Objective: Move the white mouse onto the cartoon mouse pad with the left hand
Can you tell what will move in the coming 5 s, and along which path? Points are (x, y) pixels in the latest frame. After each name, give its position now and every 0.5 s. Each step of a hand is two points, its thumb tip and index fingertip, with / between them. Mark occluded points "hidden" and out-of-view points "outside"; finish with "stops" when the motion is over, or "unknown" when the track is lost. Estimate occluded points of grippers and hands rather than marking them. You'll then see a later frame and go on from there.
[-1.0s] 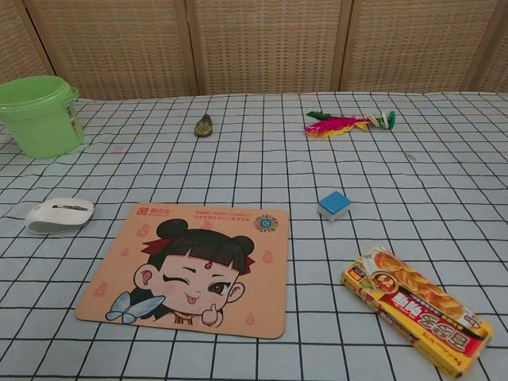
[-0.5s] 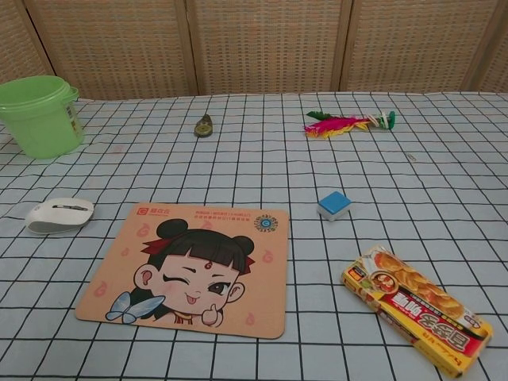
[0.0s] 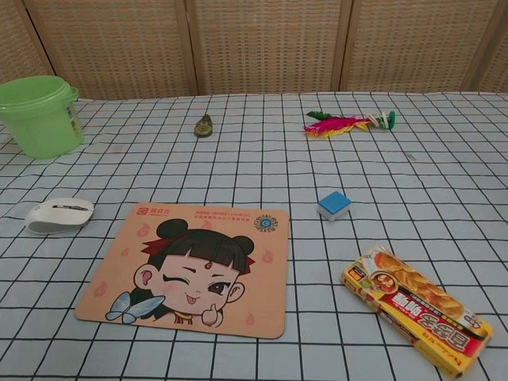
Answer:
white computer mouse: (60, 216) (60, 216) (60, 216) (59, 217) (59, 220) (72, 221) (91, 222) (108, 221) stops
left five-fingered robot hand: outside outside (6, 220)/(25, 191) (27, 223)/(49, 198) (19, 233)/(39, 211) (28, 245)/(47, 227) (46, 253)/(69, 237) (67, 256)/(92, 239) (62, 217)/(107, 151) (75, 211)/(127, 156) (88, 224)/(143, 184)

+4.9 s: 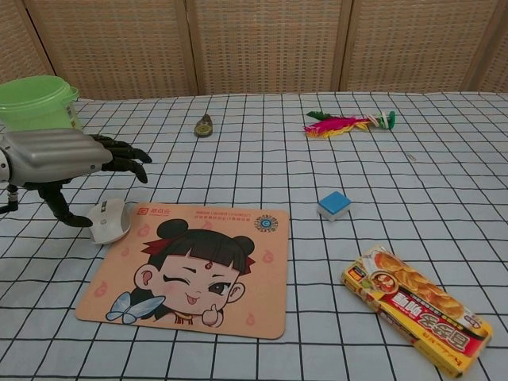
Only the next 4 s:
white computer mouse: (108, 221) (108, 221) (108, 221) (109, 219) (138, 213) (178, 227) (198, 244) (200, 252) (200, 254)
left five-fingered robot hand: (90, 223)/(145, 182) (79, 229)/(133, 192) (87, 237)/(133, 206) (91, 237)/(129, 210) (119, 229)/(160, 206) (156, 240)/(201, 222) (175, 255)/(222, 239) (168, 258)/(227, 237) (130, 222)/(186, 177)

